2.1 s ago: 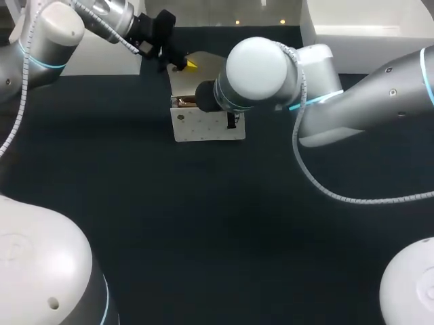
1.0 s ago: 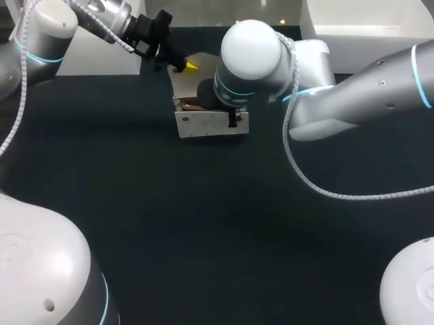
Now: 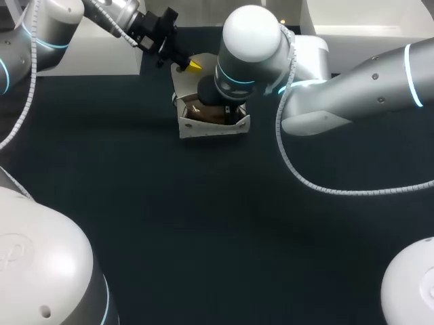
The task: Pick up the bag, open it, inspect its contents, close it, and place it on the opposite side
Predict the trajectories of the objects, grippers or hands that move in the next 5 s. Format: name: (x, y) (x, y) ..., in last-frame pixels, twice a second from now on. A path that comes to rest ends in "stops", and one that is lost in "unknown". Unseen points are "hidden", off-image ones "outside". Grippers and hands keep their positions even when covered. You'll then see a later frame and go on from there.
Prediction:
white flap handbag: (211, 101) (211, 101) (210, 100) (210, 101) (210, 101) (210, 102) (210, 103) (209, 105) (207, 113) (206, 119) (205, 121)
robot's left gripper: (196, 65) (196, 65) (196, 64) (199, 63) (200, 67) (202, 77) (202, 78) (201, 75) (198, 86) (198, 91) (199, 93)
robot's right gripper: (228, 104) (228, 104) (226, 96) (229, 85) (231, 96) (231, 113) (231, 115) (227, 124) (225, 133) stops

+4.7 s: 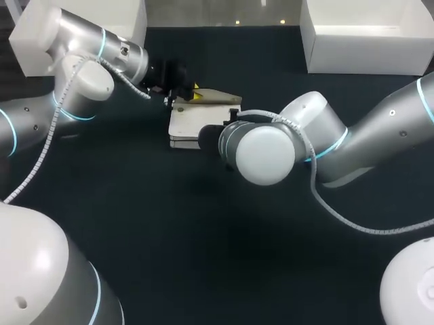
robot's left gripper: (198, 93) (199, 93) (199, 93) (199, 94) (197, 100) (196, 94) (195, 87) (192, 85) (192, 90) (193, 107) (191, 111)

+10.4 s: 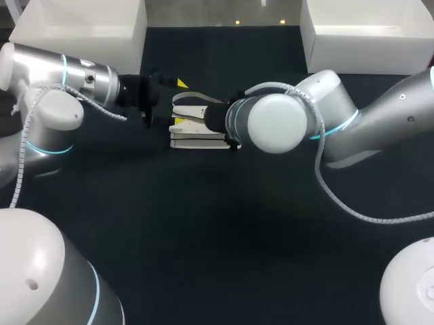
robot's left gripper: (181, 102) (170, 99) (170, 96) (171, 97) (166, 100) (162, 99) (159, 101) (159, 110) (161, 113) (165, 112) (171, 113)
robot's right gripper: (231, 117) (241, 97) (241, 92) (247, 91) (255, 92) (256, 95) (258, 99) (258, 105) (250, 108) (244, 110) (241, 113)

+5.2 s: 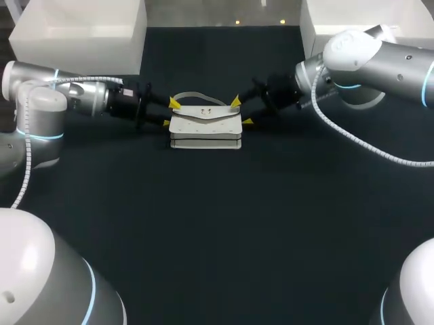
white flap handbag: (205, 125) (205, 125) (206, 125) (207, 126) (207, 125) (207, 125) (208, 125) (207, 124) (207, 123) (199, 122) (180, 119)
robot's left gripper: (173, 113) (174, 114) (174, 114) (176, 116) (172, 114) (170, 120) (172, 123) (172, 123) (172, 122) (167, 120) (143, 115)
robot's right gripper: (240, 114) (239, 114) (239, 113) (239, 115) (244, 113) (254, 113) (262, 114) (273, 114) (275, 113) (283, 112) (292, 109)

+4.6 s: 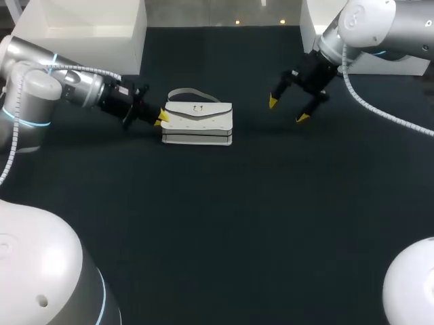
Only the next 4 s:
white flap handbag: (197, 121) (176, 118) (166, 116) (143, 112) (121, 109) (101, 106) (88, 102) (80, 100) (79, 100)
robot's left gripper: (164, 119) (142, 114) (133, 110) (105, 107) (85, 105) (65, 101) (53, 99) (45, 98) (40, 98)
robot's right gripper: (287, 111) (292, 109) (301, 102) (322, 91) (336, 87) stops

